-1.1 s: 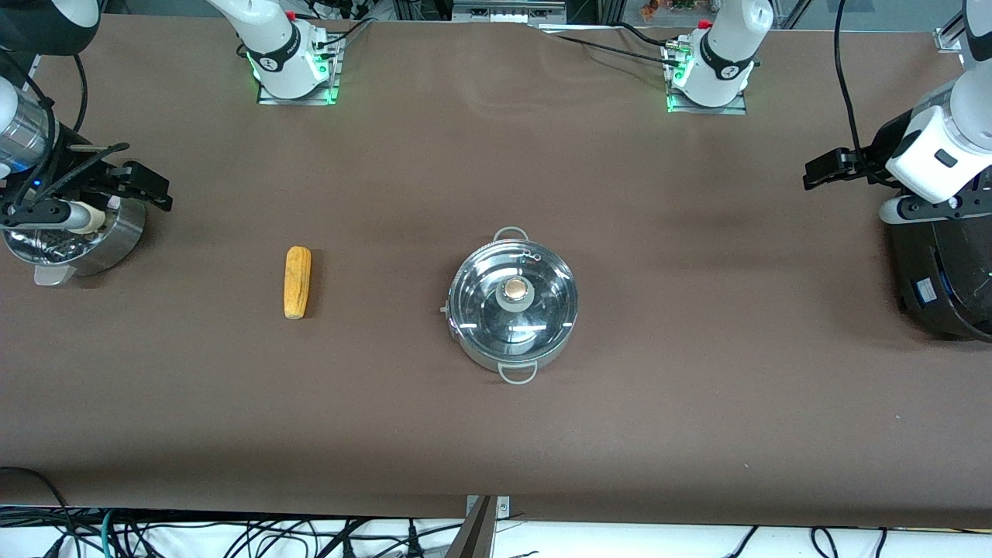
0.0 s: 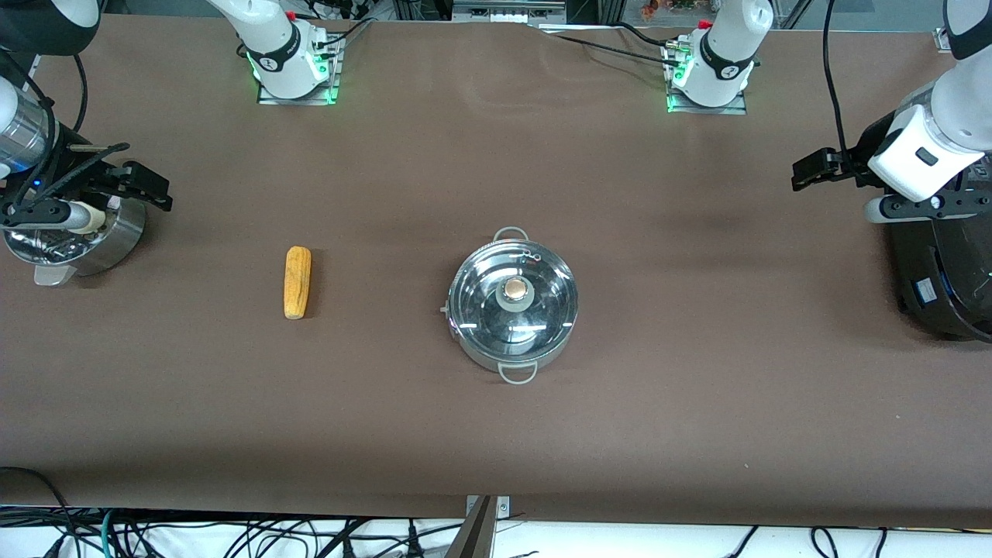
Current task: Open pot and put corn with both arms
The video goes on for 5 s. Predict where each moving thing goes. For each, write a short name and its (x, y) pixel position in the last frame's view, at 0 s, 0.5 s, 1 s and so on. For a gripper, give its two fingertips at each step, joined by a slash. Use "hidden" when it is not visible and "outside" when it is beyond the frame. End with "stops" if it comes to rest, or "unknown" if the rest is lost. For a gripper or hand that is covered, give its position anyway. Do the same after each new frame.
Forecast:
yellow corn cob: (296, 282) (296, 282) (296, 282) (296, 282) (296, 282) (296, 282) (296, 282) (296, 282) (290, 283) (275, 285) (309, 270)
glass pot lid with knob: (513, 298) (513, 298) (513, 298) (513, 298) (513, 298) (513, 298) (513, 298) (513, 298) (513, 298) (537, 297) (641, 294)
robot's left gripper: (796, 184)/(855, 180) (795, 185)/(854, 181) (795, 185)/(854, 182) (797, 186)/(856, 183) (748, 208)/(804, 203) (571, 255)/(620, 239) (501, 284)/(546, 265) (494, 296)/(537, 277) (504, 296)/(527, 287) (504, 296)/(527, 287) (611, 293)/(638, 286)
robot's right gripper: (109, 205)/(167, 206) (109, 205)/(167, 206) (109, 205)/(168, 206) (123, 201)/(181, 201) (184, 216)/(236, 217) (245, 243)/(290, 243) (261, 264)/(303, 265) (276, 269)/(313, 271) (285, 272)/(303, 273) (248, 272)/(265, 273) (282, 253)/(297, 254)

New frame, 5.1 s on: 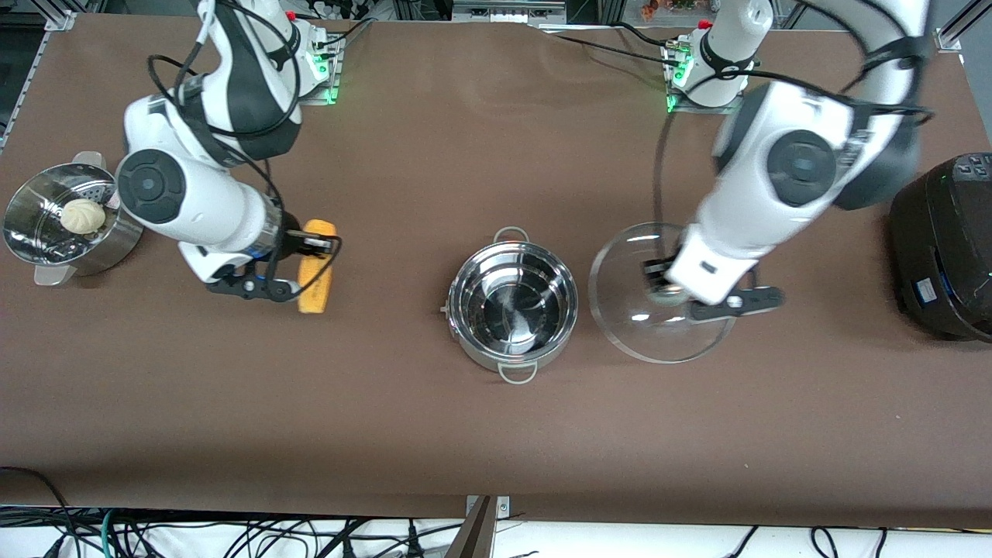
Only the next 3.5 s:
yellow corn cob: (316, 267) (424, 292) (519, 310) stops
glass pot lid with knob: (662, 293) (715, 285) (707, 291) stops
robot's left gripper: (653, 286)/(680, 281) (714, 285)/(737, 283) (703, 285)/(725, 285) (708, 279)/(741, 277) (773, 243)/(821, 242) (844, 180)/(907, 180) (846, 187)/(910, 188) (843, 179)/(907, 179)
robot's right gripper: (306, 252)/(320, 253) (441, 280)/(453, 284) (517, 295)/(532, 301) (494, 278)/(531, 295) (404, 246)/(452, 253) (255, 252)/(311, 246) (101, 221)/(163, 217) (81, 179)/(146, 174)

